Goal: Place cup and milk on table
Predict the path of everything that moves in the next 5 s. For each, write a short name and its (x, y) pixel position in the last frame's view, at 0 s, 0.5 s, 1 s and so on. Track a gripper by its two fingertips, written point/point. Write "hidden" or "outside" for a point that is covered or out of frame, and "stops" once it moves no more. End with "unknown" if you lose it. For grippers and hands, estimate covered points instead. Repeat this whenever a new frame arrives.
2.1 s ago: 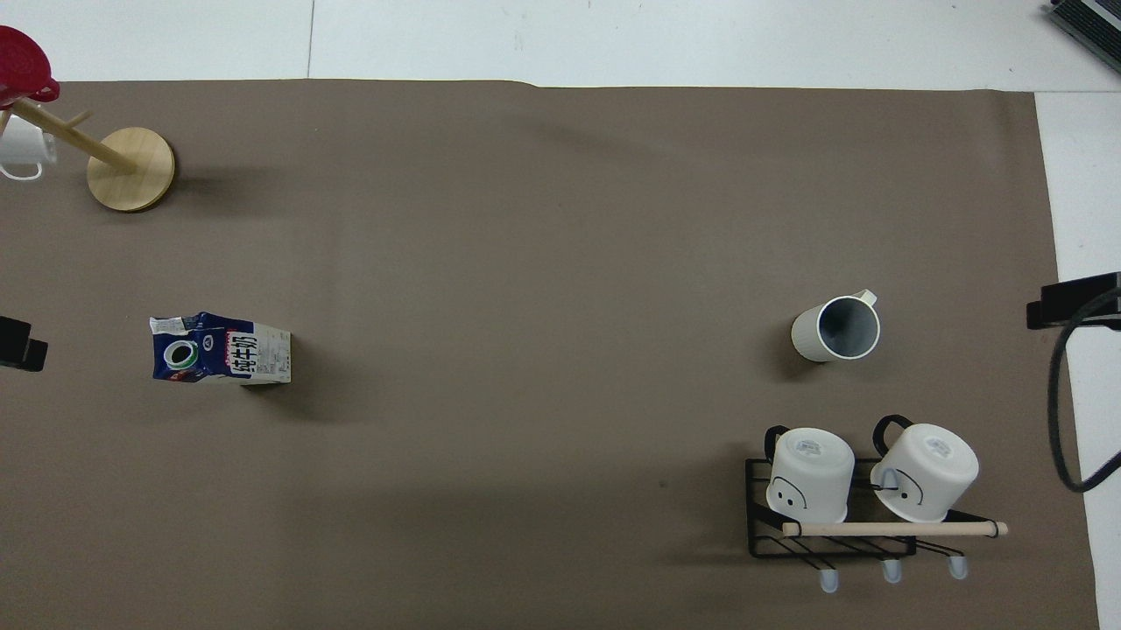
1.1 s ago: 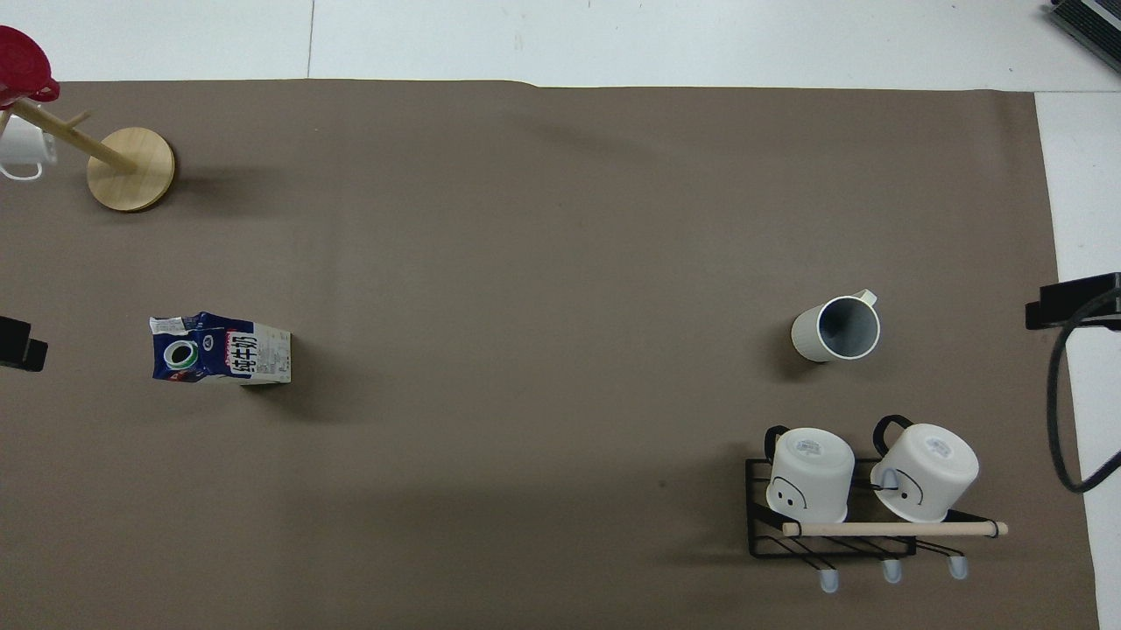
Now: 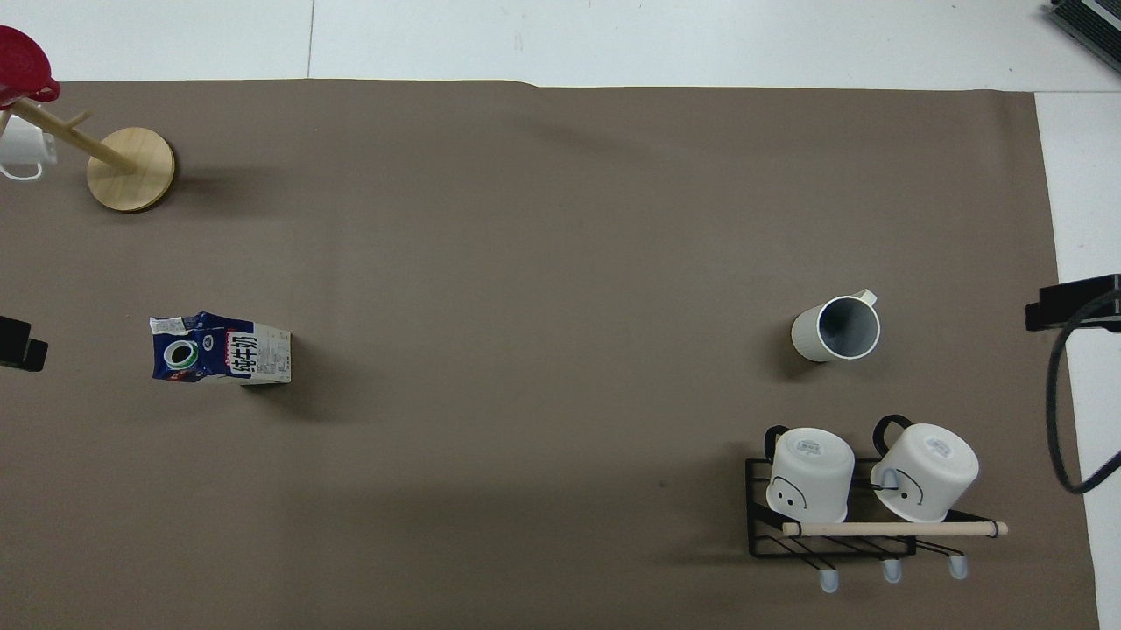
white cup with grey interior: (835, 327) (835, 327) (835, 327) (835, 327) (835, 327) (835, 327) (835, 327) (836, 327) (837, 325) (840, 303) (809, 291)
right gripper: (1026, 317)/(1046, 308) (1025, 317)/(1044, 308) (958, 295)/(1007, 293) (834, 292)/(878, 292) (790, 312)/(833, 310) (793, 325)/(834, 323) (796, 329)/(833, 327) (800, 327)/(828, 327) (806, 323)/(820, 323) (807, 297)/(820, 297) (774, 279)/(788, 280)

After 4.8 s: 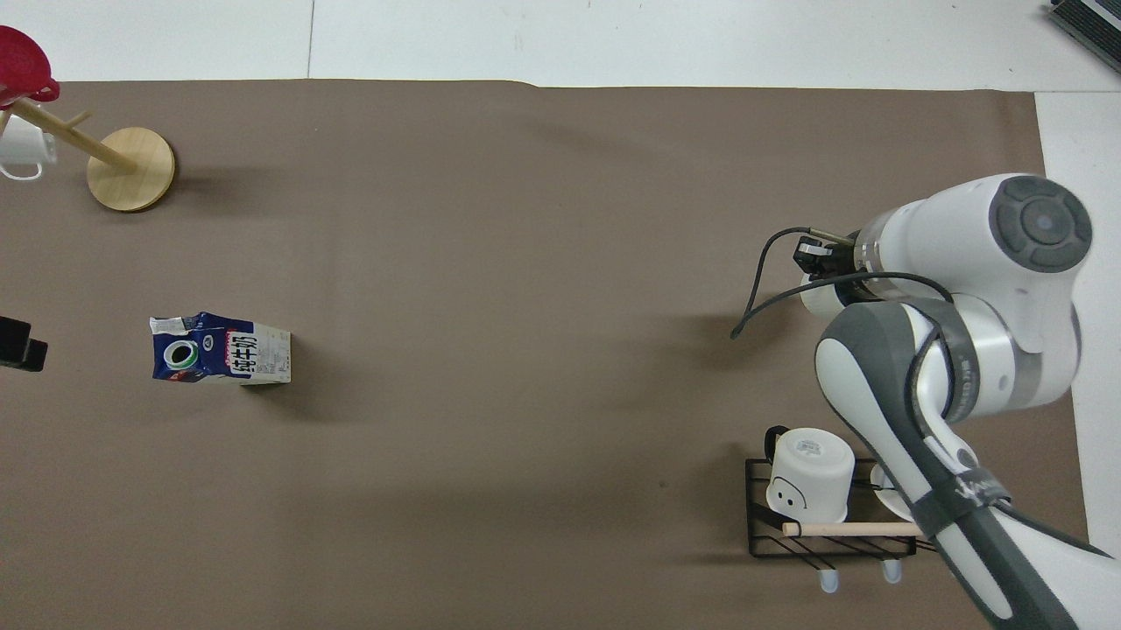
white cup with grey interior: (843, 283) (766, 300) (720, 310) hidden hidden hidden hidden hidden hidden (575, 338) (575, 338)
blue and white milk carton: (221, 348) (221, 348) (221, 348) (221, 348) (221, 348) (221, 348) (221, 348) (221, 348) (221, 348) (219, 346) (242, 338)
left gripper: (46, 357)/(26, 347) (46, 357)/(26, 347) (46, 357)/(26, 347) (46, 357)/(26, 347) (46, 357)/(26, 347) (46, 358)/(26, 348) (92, 366)/(38, 358) (175, 367)/(112, 363) (234, 365)/(179, 361) (237, 360)/(188, 353) (249, 344)/(213, 338)
right gripper: (807, 273)/(821, 273) (731, 286)/(743, 288) (647, 299)/(659, 303) (573, 311)/(586, 316) (543, 323)/(555, 328) (538, 331)/(551, 335) (533, 331)/(555, 338) (529, 324)/(561, 334) (538, 303)/(573, 314) (577, 275)/(616, 285) (653, 260)/(697, 268)

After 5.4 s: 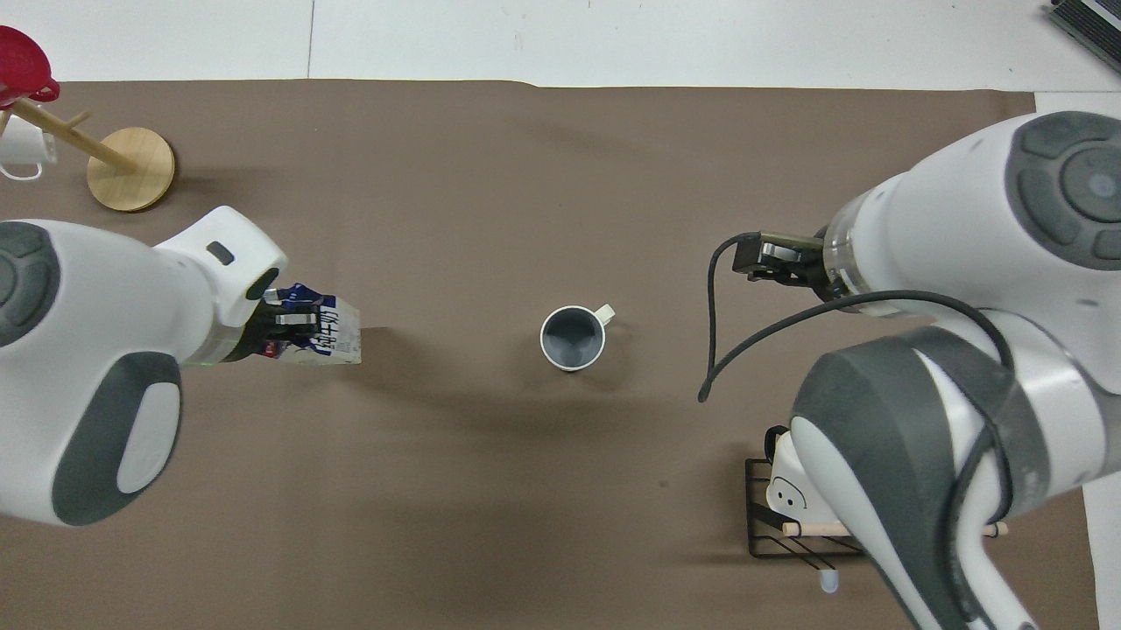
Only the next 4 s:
blue and white milk carton: (305, 326) (400, 329) (451, 329) (463, 330) stops
left gripper: (320, 324)/(282, 320) (426, 316)/(388, 316) (484, 312)/(445, 312) (494, 311)/(449, 313) (481, 318)/(433, 320) (313, 322)/(260, 318) (202, 320)/(137, 314) (121, 319)/(42, 310) (121, 319)/(42, 310)
right gripper: (736, 264)/(785, 268) (823, 267)/(875, 269) (901, 274)/(958, 275) (974, 292)/(1033, 292) (1020, 308)/(1067, 304) (1016, 313)/(1069, 308) (1008, 309)/(1066, 305) stops

